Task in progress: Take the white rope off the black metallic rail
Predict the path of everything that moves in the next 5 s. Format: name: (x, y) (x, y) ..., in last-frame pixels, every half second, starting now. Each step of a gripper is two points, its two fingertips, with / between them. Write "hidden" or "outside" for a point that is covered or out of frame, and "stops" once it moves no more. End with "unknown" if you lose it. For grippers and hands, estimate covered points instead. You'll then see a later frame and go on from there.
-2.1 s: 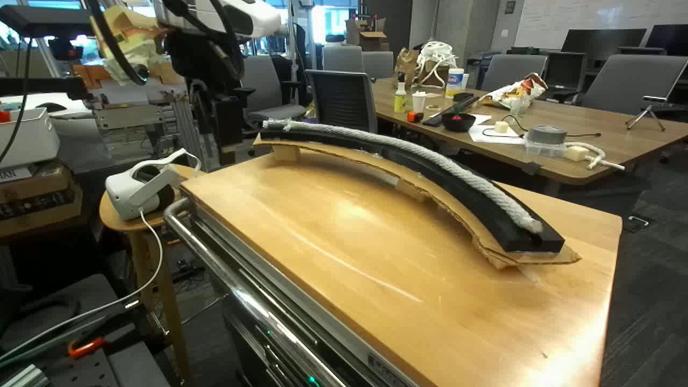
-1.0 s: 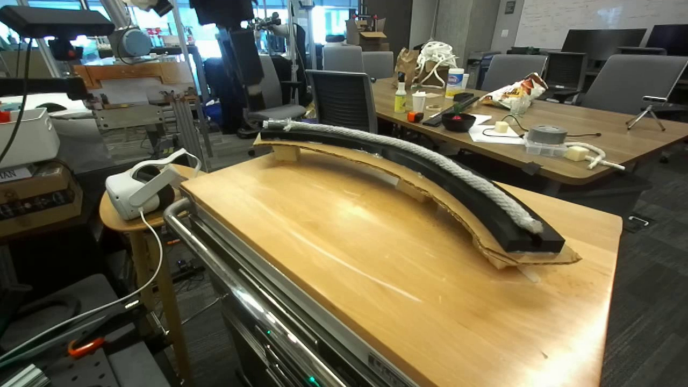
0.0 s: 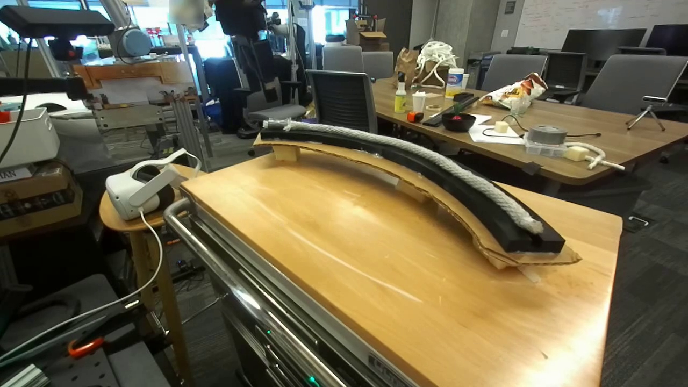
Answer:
white rope: (421, 154) (421, 154) (421, 154) (421, 154) (419, 151) (416, 152) (402, 152) (382, 163) (389, 163) stops
gripper: (273, 101)/(257, 92) (292, 105)/(281, 95) (296, 118)/(287, 111) (291, 126)/(285, 123) (288, 125)/(287, 124) (281, 123)/(281, 122) (238, 132)/(238, 132) (221, 179)/(221, 178) (234, 183)/(235, 182) (251, 175)/(252, 174) (257, 171)/(258, 169)

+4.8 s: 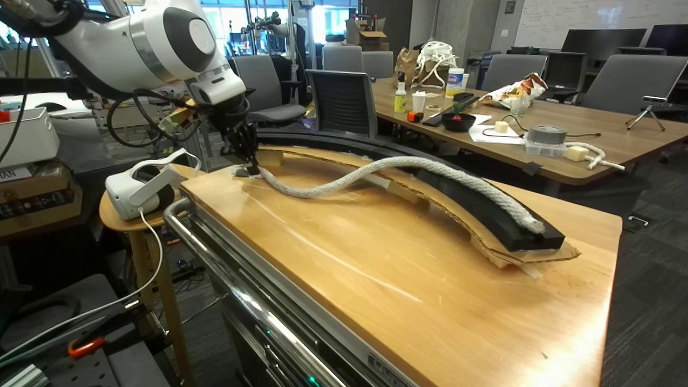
white rope: (396, 163) (391, 163) (387, 163) (383, 163) stops
gripper: (255, 173)/(256, 172) (261, 167)/(261, 165) (270, 161)/(270, 160) (256, 167)/(256, 165) (251, 157)/(247, 153) (256, 146)/(251, 139) (284, 87)/(289, 76) (284, 83)/(293, 72) (329, 91)/(345, 79) (345, 102)/(367, 88) (362, 119)/(388, 105)

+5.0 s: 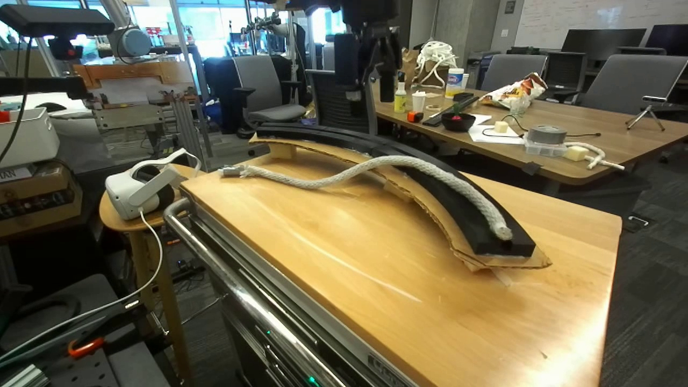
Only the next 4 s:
white rope: (380, 164) (380, 164) (380, 164) (382, 171) (386, 180) (390, 190) (363, 195) (356, 214) (353, 216)
gripper: (362, 119)/(388, 105) (395, 158)/(428, 143) (400, 171)/(438, 159) (411, 182)/(431, 176) (424, 184)/(429, 183) (407, 199)/(413, 199) (368, 203)/(374, 204) (365, 229)/(372, 231) (381, 188)/(417, 187)

